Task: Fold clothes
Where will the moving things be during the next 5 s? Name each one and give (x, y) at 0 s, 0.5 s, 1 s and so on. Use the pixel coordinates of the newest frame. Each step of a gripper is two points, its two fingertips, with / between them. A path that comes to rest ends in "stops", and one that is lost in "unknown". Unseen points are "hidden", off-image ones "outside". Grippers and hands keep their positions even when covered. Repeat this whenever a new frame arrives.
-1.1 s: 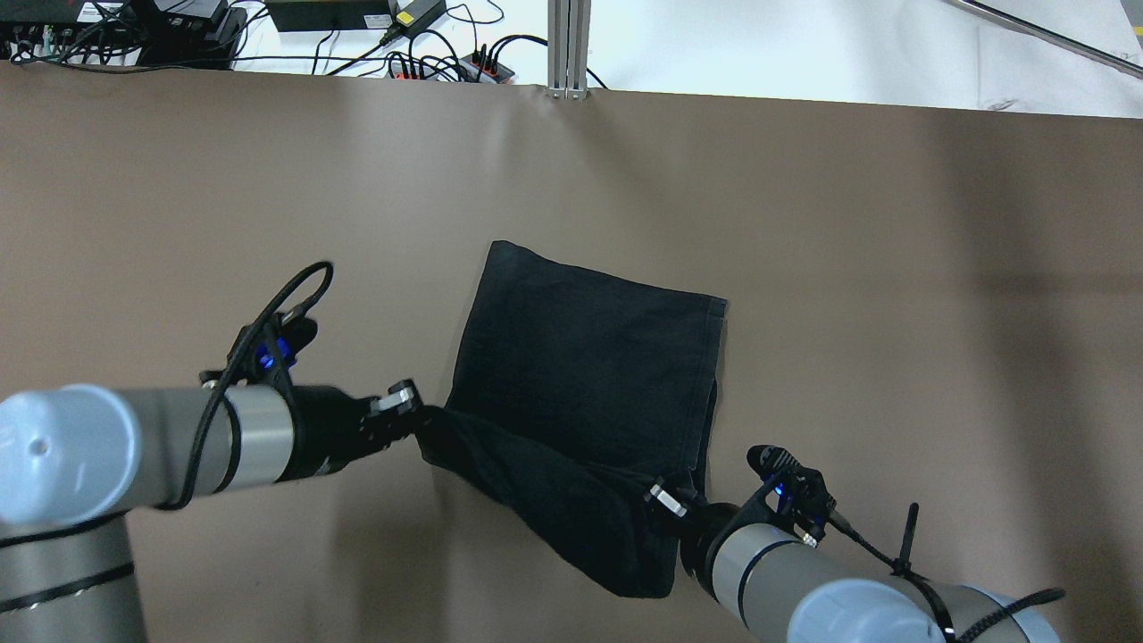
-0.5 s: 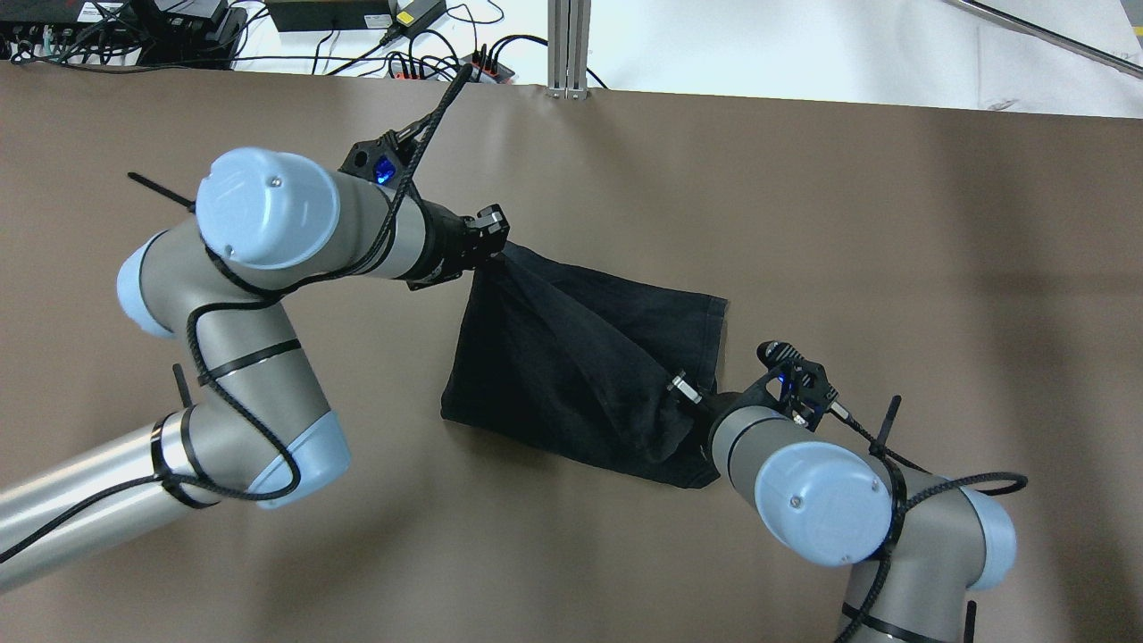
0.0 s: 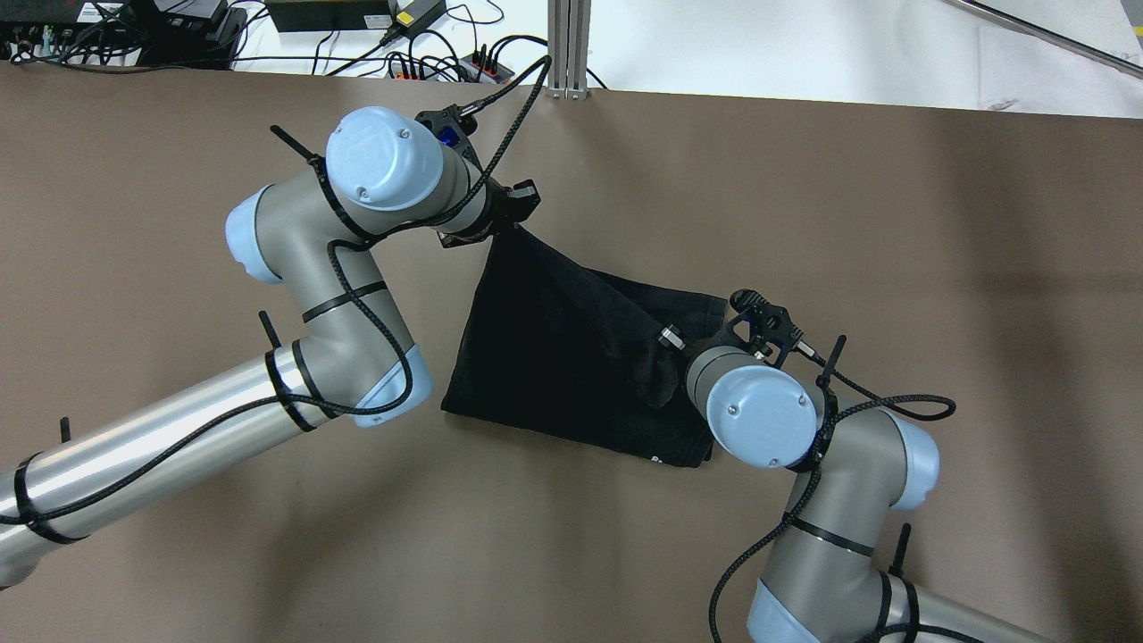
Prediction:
robot's left gripper: (512, 228)/(516, 226) (503, 213)/(531, 204) (487, 201)/(546, 180) (486, 201)/(544, 180) (483, 203)/(541, 183) (482, 204)/(541, 183) (484, 208)/(542, 188) (516, 269)/(573, 253) (538, 286)/(550, 283) (503, 240)/(503, 240) (470, 184)/(472, 183)
robot's right gripper: (686, 344)/(690, 347) (674, 284)/(711, 315) (645, 293)/(693, 331) (623, 381)/(631, 387) (646, 374)/(646, 375) (668, 278)/(668, 279) (724, 194)/(725, 195) (707, 174)/(738, 193) (702, 178)/(754, 205) (706, 185)/(757, 211) (712, 200)/(765, 225)

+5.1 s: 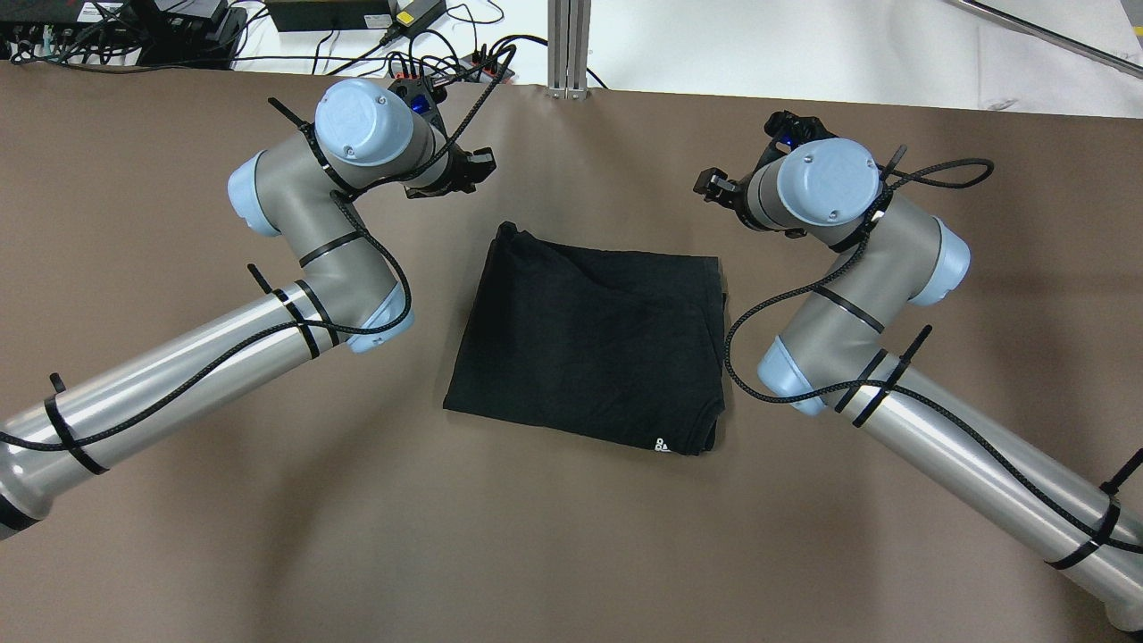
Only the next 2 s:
robot's left gripper: (469, 182)/(471, 181) (364, 165)/(410, 156) (93, 107)/(159, 118) outside outside
robot's right gripper: (713, 203)/(766, 227) (798, 250)/(857, 255) (1064, 261)/(1139, 243) outside outside

